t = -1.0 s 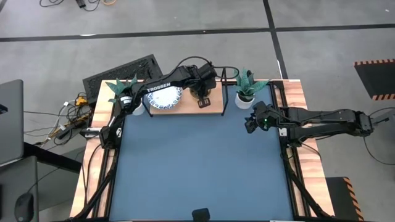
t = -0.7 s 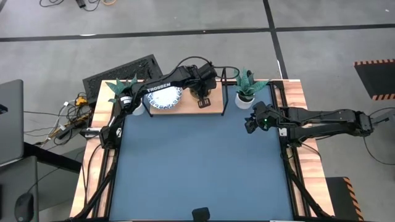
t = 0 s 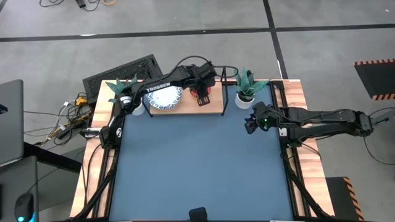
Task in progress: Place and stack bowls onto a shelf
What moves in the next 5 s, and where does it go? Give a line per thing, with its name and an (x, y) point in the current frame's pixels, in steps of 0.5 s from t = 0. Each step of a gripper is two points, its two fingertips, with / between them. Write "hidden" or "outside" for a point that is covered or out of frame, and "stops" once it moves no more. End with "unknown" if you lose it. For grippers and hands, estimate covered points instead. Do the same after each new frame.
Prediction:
robot's left gripper: (204, 87)/(205, 92) (204, 86)/(204, 86) (207, 92)/(207, 92) (208, 86)/(208, 86) (192, 86)/(192, 86) (164, 86)/(164, 86) (158, 105)/(158, 105) (156, 122)/(156, 122) (155, 126)/(155, 126) stops
robot's right gripper: (245, 119)/(251, 115) (245, 119)/(251, 115) (245, 119)/(251, 116) (244, 119)/(250, 115) (239, 106)/(242, 100) (278, 97)/(279, 91) (265, 108)/(267, 102) (256, 113)/(258, 107) (249, 118)/(250, 112) stops

